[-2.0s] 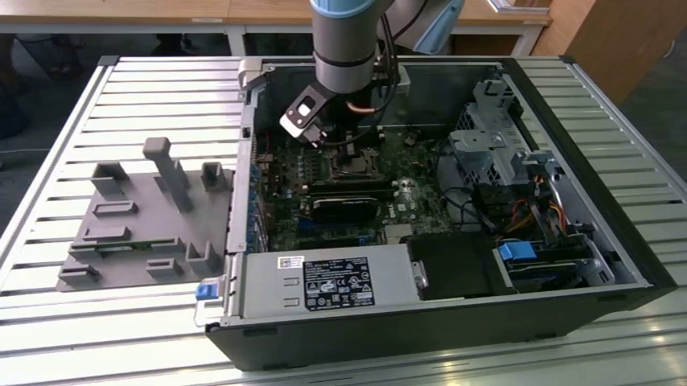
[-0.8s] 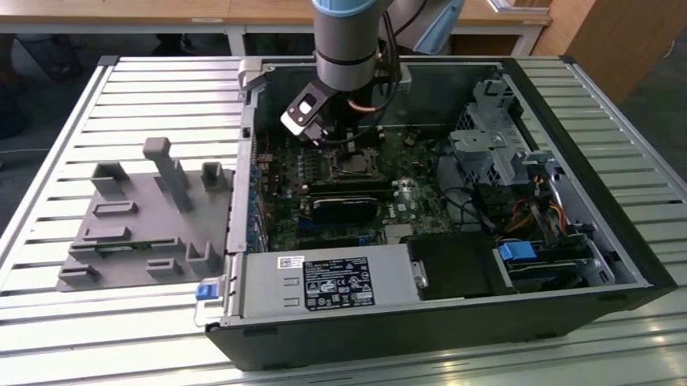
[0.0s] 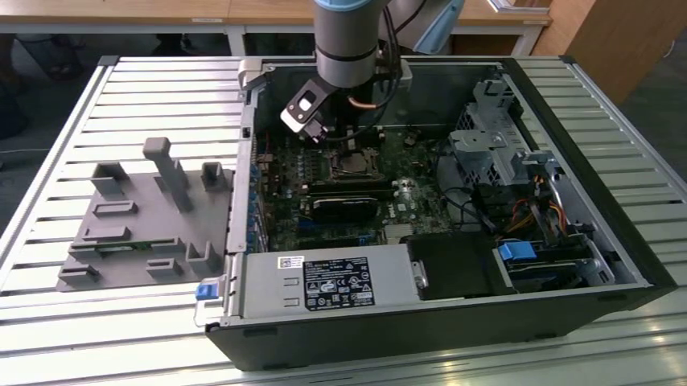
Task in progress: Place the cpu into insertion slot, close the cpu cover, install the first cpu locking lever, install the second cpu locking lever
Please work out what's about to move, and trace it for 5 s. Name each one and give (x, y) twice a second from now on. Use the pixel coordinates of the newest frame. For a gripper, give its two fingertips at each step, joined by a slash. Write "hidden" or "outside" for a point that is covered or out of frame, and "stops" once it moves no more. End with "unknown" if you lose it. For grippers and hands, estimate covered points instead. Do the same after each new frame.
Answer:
gripper: (345, 158)/(345, 157) (346, 158)/(346, 157) (349, 157)/(349, 157) (350, 157)/(350, 157) (350, 157)/(350, 157) (351, 155)/(351, 155) (351, 150)/(351, 150) (352, 143)/(352, 143) stops

